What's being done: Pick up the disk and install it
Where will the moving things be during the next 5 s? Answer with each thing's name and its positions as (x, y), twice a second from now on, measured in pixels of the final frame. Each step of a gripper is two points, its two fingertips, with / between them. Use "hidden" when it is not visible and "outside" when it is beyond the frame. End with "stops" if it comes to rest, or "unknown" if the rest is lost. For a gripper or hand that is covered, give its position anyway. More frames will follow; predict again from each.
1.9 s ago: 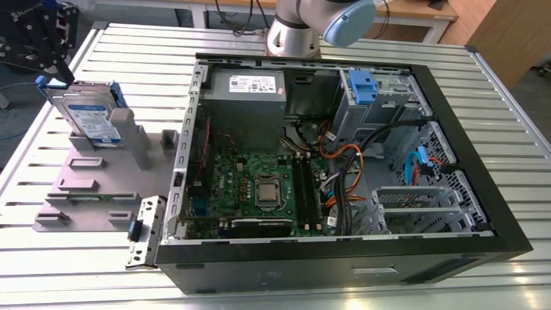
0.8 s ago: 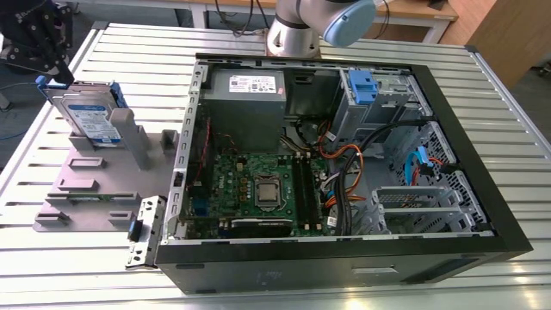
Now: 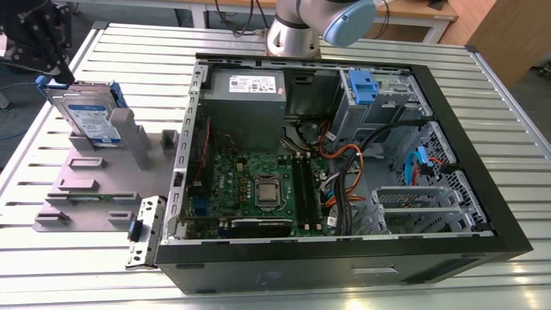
gripper: (69, 82)/(68, 83) (72, 83)/(72, 83) (78, 83)/(78, 83) (79, 84)/(78, 84) stops

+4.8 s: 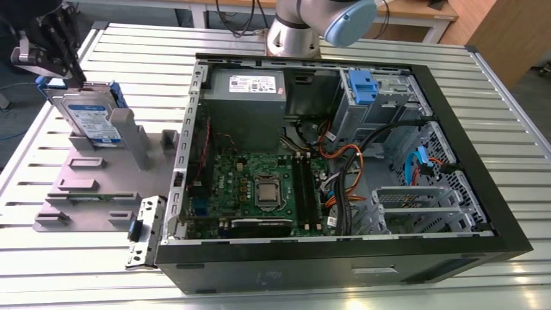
gripper: (80, 83)/(79, 86) (82, 79)/(77, 90) (84, 74)/(74, 93) (85, 74)/(74, 95) (87, 77)/(77, 99) (88, 80)/(78, 101) (89, 83)/(79, 105) (90, 87)/(81, 108) stops

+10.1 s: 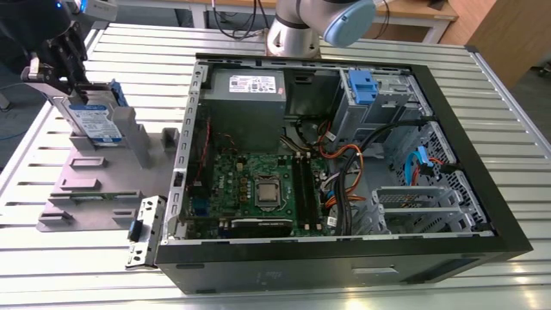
hard drive in blue caddy: (90, 112) (90, 112) (90, 112) (90, 112) (90, 112) (89, 111) (88, 109) (88, 108) (87, 107) (86, 105) (84, 101)
gripper: (87, 92)/(82, 103) (87, 92)/(82, 103) (88, 92)/(82, 103) (88, 92)/(82, 103) (87, 92)/(82, 103) (86, 89)/(80, 100) (84, 86)/(79, 97) (84, 86)/(78, 97) (84, 86)/(78, 97) (83, 86)/(78, 97) (80, 80)/(74, 91)

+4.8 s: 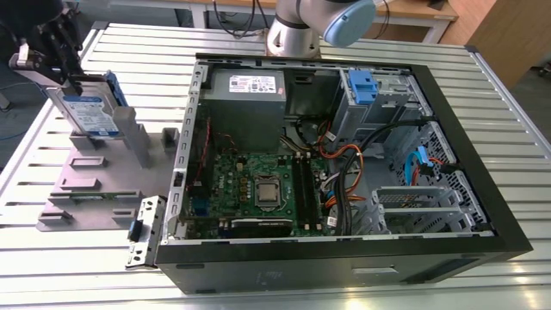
hard drive in blue caddy: (85, 104) (81, 96) (73, 82) (66, 71) (60, 58) (53, 45) (45, 33) (43, 29) (42, 28) (39, 23) (39, 22)
gripper: (82, 83)/(76, 94) (77, 74)/(71, 85) (69, 62)/(63, 73) (59, 45)/(52, 56) (50, 30)/(42, 41) (41, 14)/(32, 25) outside/(21, 8) outside/(18, 2) outside/(18, 2) outside outside

